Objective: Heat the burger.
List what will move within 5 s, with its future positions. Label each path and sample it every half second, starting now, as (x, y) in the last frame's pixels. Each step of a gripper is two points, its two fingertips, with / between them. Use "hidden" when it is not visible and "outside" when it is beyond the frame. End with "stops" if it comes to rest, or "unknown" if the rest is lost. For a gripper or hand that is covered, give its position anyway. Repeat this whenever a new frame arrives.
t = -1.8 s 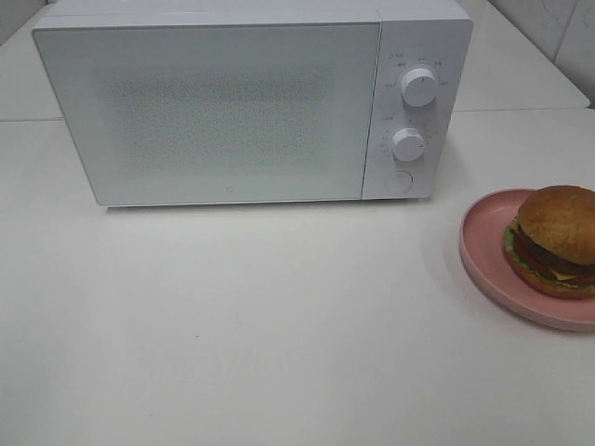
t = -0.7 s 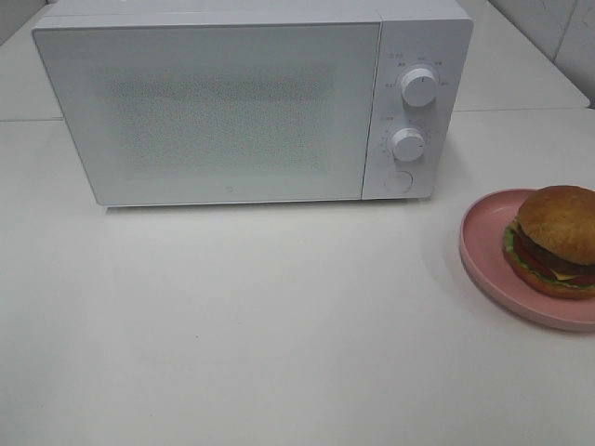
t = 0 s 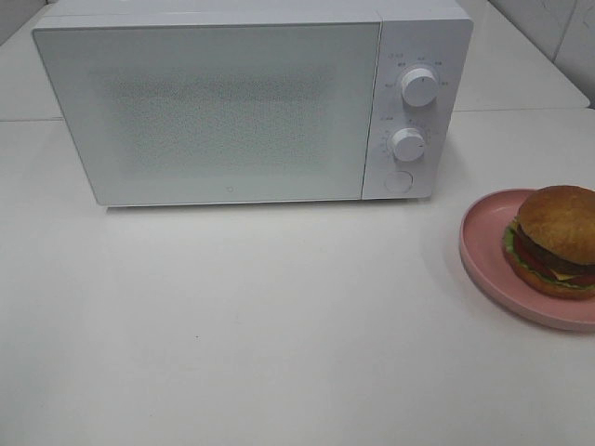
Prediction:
right gripper: outside outside outside outside outside outside outside (398, 144)/(402, 135) (376, 161)/(379, 155) (390, 178)/(393, 172) (393, 177)/(396, 173)

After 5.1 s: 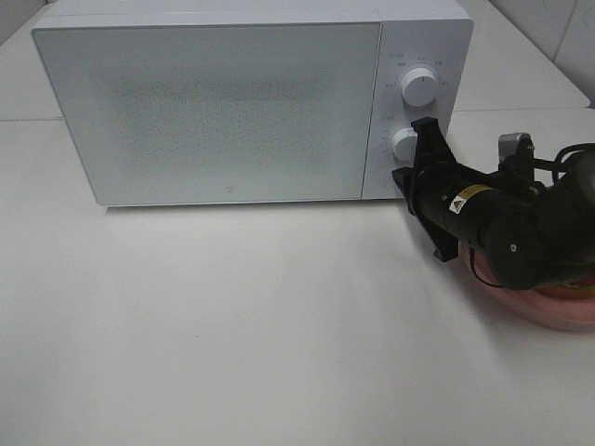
white microwave door: (218, 115) (218, 115) (218, 115) (218, 115) (218, 115) (218, 115) (190, 147) (155, 187) (137, 207) (132, 212) (132, 212)
right gripper: (393, 177)/(396, 172) (398, 184)/(401, 179) (400, 185)/(403, 180) (397, 185)/(400, 180) (392, 184)/(396, 179) (387, 184)/(391, 179) (391, 185)/(394, 179) (396, 186)/(399, 181) (377, 187)/(380, 180) (353, 186)/(355, 177) (377, 178)/(388, 170)

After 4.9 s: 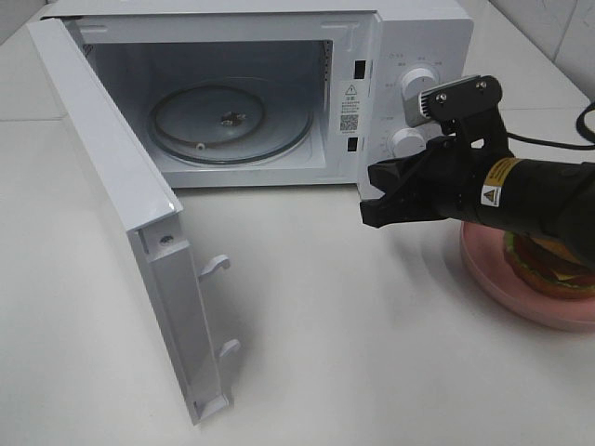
pink plate: (554, 259) (554, 259) (554, 259) (554, 259) (554, 259) (554, 259) (554, 259) (554, 257) (537, 262) (498, 264) (460, 248)
burger: (560, 242) (560, 242) (560, 242) (560, 242) (560, 242) (560, 242) (560, 240) (560, 237) (547, 238) (513, 237) (465, 222)
right gripper: (369, 177)/(371, 168) (408, 179)/(457, 178) (456, 192)/(505, 178) (428, 209)/(493, 195) (439, 267)/(499, 246) (442, 293)/(496, 268) (455, 302)/(491, 281) (473, 294)/(488, 280) (468, 305)/(480, 291) (452, 316)/(460, 301) (440, 310)/(445, 292)

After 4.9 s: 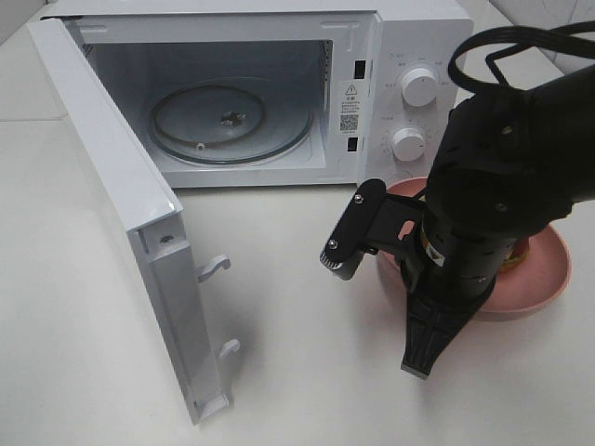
pink plate: (472, 248) (412, 246) (356, 238) (323, 218) (303, 197) (262, 178) (235, 154) (231, 135) (228, 116) (238, 123) (245, 128)
burger: (478, 223) (415, 217) (353, 207) (318, 187) (299, 165) (258, 143) (230, 124) (225, 105) (221, 86) (237, 94) (248, 100)
right gripper: (443, 311)/(449, 294) (427, 303)/(428, 284) (405, 284)/(403, 267) (385, 254)/(383, 238) (365, 228)/(363, 213) (324, 206)/(322, 192) (288, 184)/(286, 171) (275, 170)/(273, 157) (261, 156)/(260, 143) (253, 162)/(255, 149) (244, 167)/(251, 153)

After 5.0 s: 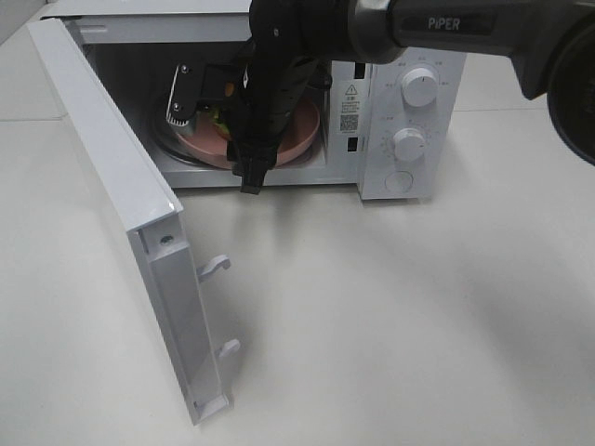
right gripper: (244, 167)/(251, 153) (244, 166)/(263, 150) (250, 173)/(283, 151) (274, 191)/(323, 161) (323, 212)/(378, 180) (481, 190)/(550, 171) outside outside outside outside outside

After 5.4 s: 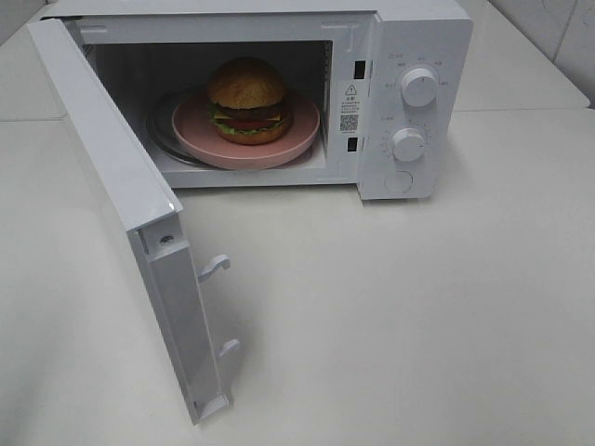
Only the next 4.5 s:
white microwave door: (132, 212) (132, 212) (132, 212) (135, 209) (142, 203) (212, 151) (216, 132) (219, 117) stops
left gripper: outside outside outside (21, 135)/(22, 145) (73, 125)/(74, 136) (111, 102)/(113, 112) (160, 98)/(161, 108) (218, 99)/(218, 109) (262, 113)/(262, 121) (293, 124)/(295, 131)

